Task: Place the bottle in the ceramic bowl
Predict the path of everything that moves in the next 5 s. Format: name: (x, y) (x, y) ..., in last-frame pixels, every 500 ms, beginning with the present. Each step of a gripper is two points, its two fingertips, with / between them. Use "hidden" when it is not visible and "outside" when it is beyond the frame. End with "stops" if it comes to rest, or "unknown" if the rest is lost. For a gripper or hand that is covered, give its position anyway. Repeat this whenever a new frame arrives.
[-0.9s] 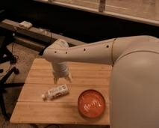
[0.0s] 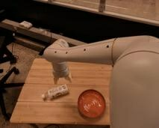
robot's right gripper: (56, 84)/(71, 83) (56, 84)/(71, 83) (56, 84)/(71, 83) (56, 85)/(71, 83) (55, 88)/(68, 78) (57, 89)/(66, 76) (55, 92)/(62, 79) (54, 98)/(60, 85) (55, 98)/(61, 85) (54, 97)/(59, 85) (52, 98)/(57, 85)

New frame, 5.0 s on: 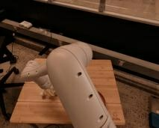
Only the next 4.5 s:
small white labeled bottle: (55, 92) (55, 93) (55, 94) (57, 93) (62, 91) (71, 92) (83, 94) (89, 96) (91, 98) (92, 101)
robot's right gripper: (52, 98)/(57, 85) (51, 98)/(56, 86) (52, 100)/(56, 87) (54, 95)/(56, 90) (55, 89)/(56, 88) (66, 89)/(67, 88) (79, 90)/(81, 90) (81, 95)/(91, 89) (80, 99)/(95, 89) (80, 98)/(95, 89)

